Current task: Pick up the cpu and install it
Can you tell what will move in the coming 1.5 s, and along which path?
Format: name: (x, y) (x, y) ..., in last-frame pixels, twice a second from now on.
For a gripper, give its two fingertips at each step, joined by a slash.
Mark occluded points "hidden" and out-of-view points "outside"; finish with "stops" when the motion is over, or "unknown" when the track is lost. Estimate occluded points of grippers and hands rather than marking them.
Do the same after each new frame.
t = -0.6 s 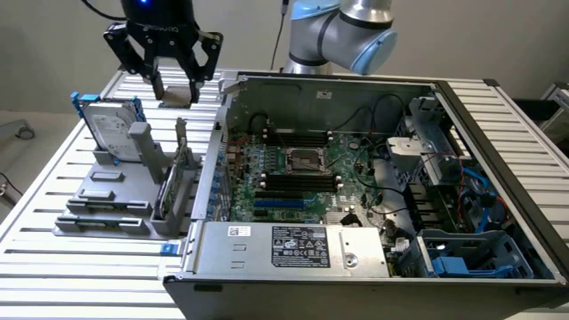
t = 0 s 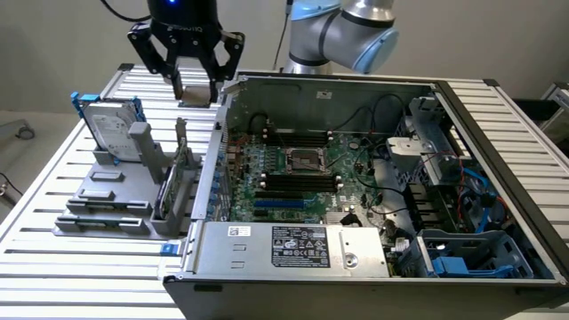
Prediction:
square silver CPU: (196, 96) (212, 95) (227, 94) (244, 93)
gripper: (213, 101)/(183, 99) (228, 100)/(198, 98) (244, 99)/(214, 97) (259, 98)/(229, 96)

